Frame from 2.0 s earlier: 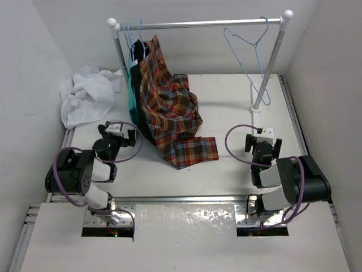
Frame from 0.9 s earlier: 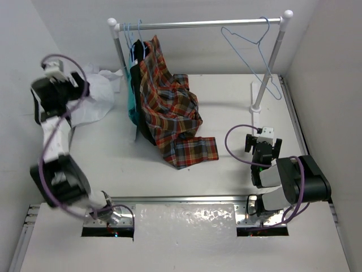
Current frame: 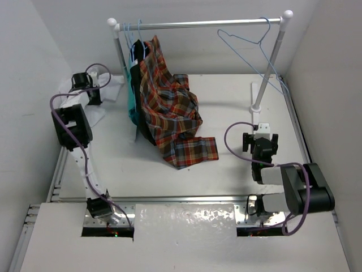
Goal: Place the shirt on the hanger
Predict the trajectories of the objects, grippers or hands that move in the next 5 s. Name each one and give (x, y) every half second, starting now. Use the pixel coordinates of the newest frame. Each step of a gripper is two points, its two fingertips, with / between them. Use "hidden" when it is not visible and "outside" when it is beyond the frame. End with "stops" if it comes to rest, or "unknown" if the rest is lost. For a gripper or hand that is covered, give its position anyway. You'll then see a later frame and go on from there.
white shirt: (89, 96) (83, 113) (119, 138) (145, 152) (153, 165) (174, 169) (178, 168) (179, 169) (182, 173) (178, 175) (178, 175)
robot's left gripper: (99, 102)/(99, 102) (63, 68)/(63, 68) (106, 85)/(106, 85) (145, 112)/(145, 112) (163, 127)/(169, 141) (155, 116)/(167, 132) (152, 128)/(158, 134) (154, 144)/(160, 155) (164, 145)/(169, 158) (177, 152)/(179, 171) (179, 156)/(180, 168)
robot's right gripper: (250, 139)/(269, 141) (234, 125)/(249, 118) (229, 109)/(241, 101) (178, 138)/(188, 122) (172, 148)/(172, 148) (239, 150)/(261, 142) (213, 119)/(224, 113) (201, 152)/(213, 149) (199, 160)/(199, 160) (188, 171)/(188, 171) (190, 177)/(190, 177)

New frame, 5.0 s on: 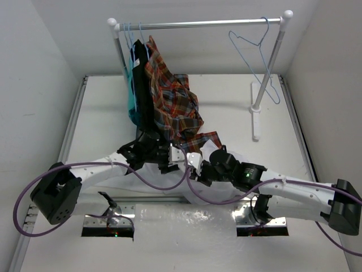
white shirt: (178, 175) (184, 175) (184, 175) (190, 169) (191, 160) (186, 172) (184, 177) (184, 177) (184, 174) (185, 141) (197, 158)
robot's left gripper: (179, 156)/(180, 168) (177, 161)/(177, 161) (176, 161)/(176, 161) (175, 153)/(175, 153) (175, 139)/(176, 145) (187, 145)/(188, 158) (194, 152)/(198, 165) (189, 162)/(190, 164) (193, 157)/(193, 157) (193, 119)/(193, 119) (175, 161)/(175, 161)
robot's right gripper: (190, 177)/(190, 177) (207, 143)/(222, 133) (202, 148)/(219, 146) (216, 153)/(216, 153) (219, 137)/(219, 137) (220, 169)/(220, 169) (222, 170)/(240, 167) (221, 146)/(240, 150) (225, 160)/(225, 160) (228, 116)/(228, 116) (231, 153)/(246, 153)

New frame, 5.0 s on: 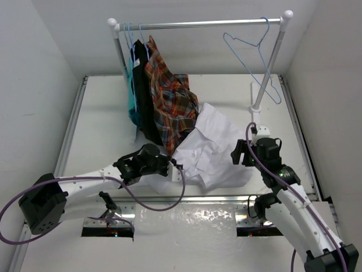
white shirt: (197, 158) (197, 158) (194, 159) (191, 160) (191, 161) (190, 163) (190, 163) (190, 162) stops
robot's left gripper: (175, 161)/(175, 161) (173, 157)/(172, 168) (181, 146)/(184, 157) (188, 143)/(194, 154) (183, 145)/(191, 155) (178, 148)/(186, 159) (185, 161)/(185, 161) (186, 149)/(186, 149) (185, 140)/(185, 140) (184, 138)/(184, 138) (183, 137)/(183, 137)
robot's right gripper: (231, 153)/(246, 153) (208, 152)/(221, 148) (204, 154)/(216, 152) (211, 154)/(211, 154) (210, 157)/(210, 157) (211, 157)/(211, 157) (212, 155)/(212, 155) (217, 149)/(230, 141) (231, 77)/(251, 71) (254, 52)/(272, 49) (251, 61)/(259, 59)

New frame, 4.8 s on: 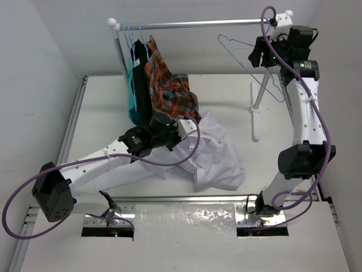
white shirt: (188, 159) (188, 159) (188, 159) (188, 159) (185, 156) (183, 155) (183, 155) (181, 154) (174, 153) stops
blue wire hanger: (254, 60) (252, 60) (256, 54) (250, 84) (250, 123) (245, 146) (235, 151) (226, 148) (217, 146) (213, 154) (212, 157)
robot's left gripper: (184, 137)/(184, 137) (183, 137)/(183, 137) (183, 139)/(183, 139) (182, 138)/(182, 138) (184, 132)/(184, 132) (188, 130)/(188, 130) (190, 131)/(190, 131) (192, 131)/(192, 131) (199, 137)/(199, 137) (200, 134)/(204, 146) (188, 130)/(190, 137)
robot's right gripper: (251, 56)/(264, 53) (252, 61)/(252, 61) (255, 53)/(255, 53) (249, 78)/(249, 78) (249, 120)/(249, 120) (243, 145)/(243, 145) (234, 149)/(234, 149) (222, 147)/(222, 147) (215, 147)/(215, 147) (209, 155)/(209, 155) (208, 154)/(208, 154)

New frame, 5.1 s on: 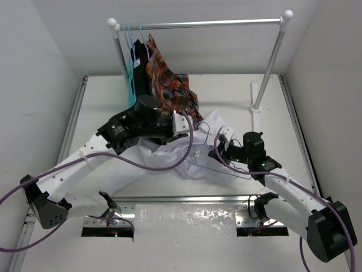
white shirt: (173, 155) (174, 156) (174, 156) (172, 153) (173, 155) (173, 155) (173, 155) (173, 155) (175, 154) (183, 152) (189, 132)
blue wire hanger: (212, 157) (212, 158) (212, 159) (210, 153) (209, 160) (209, 161) (209, 159) (208, 158) (206, 151) (206, 127) (212, 87)
robot's left gripper: (188, 133)/(188, 135) (179, 145)/(182, 153) (185, 147)/(185, 147) (199, 139)/(199, 139) (199, 144)/(201, 153) (190, 140)/(188, 160) (180, 149)/(179, 163) (189, 146)/(188, 155) (194, 149)/(194, 149) (191, 136)/(191, 136) (199, 95)/(199, 96)
robot's right gripper: (208, 154)/(208, 154) (209, 155)/(209, 155) (210, 157)/(210, 157) (208, 148)/(208, 148) (207, 155)/(207, 155) (207, 156)/(207, 156) (206, 155)/(206, 155) (206, 157)/(206, 157) (200, 150)/(200, 150) (202, 119)/(217, 106) (226, 101)/(238, 97)

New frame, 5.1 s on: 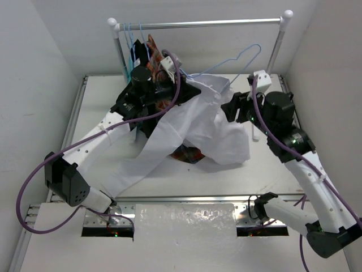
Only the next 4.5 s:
white shirt: (189, 128) (186, 133) (186, 137) (186, 139) (185, 140) (185, 139) (186, 139) (187, 140) (187, 137) (187, 134)
blue wire hanger: (213, 80) (212, 84) (211, 96) (209, 102) (207, 108) (205, 104) (197, 115) (187, 123) (181, 113) (185, 106)
robot's left gripper: (201, 91)/(201, 91) (201, 96)/(202, 97) (198, 106)/(198, 106) (195, 108)/(195, 108) (192, 115)/(192, 115) (193, 114)/(193, 114) (183, 120)/(183, 120) (170, 126)/(171, 127) (172, 117)/(172, 117) (182, 109)/(182, 109)
robot's right gripper: (222, 105)/(234, 102) (214, 123)/(216, 122) (216, 134)/(218, 133) (217, 141)/(220, 138) (217, 137)/(220, 134) (200, 130)/(206, 126) (226, 117)/(226, 117) (232, 115)/(232, 115) (220, 120)/(220, 120) (195, 143)/(195, 143)

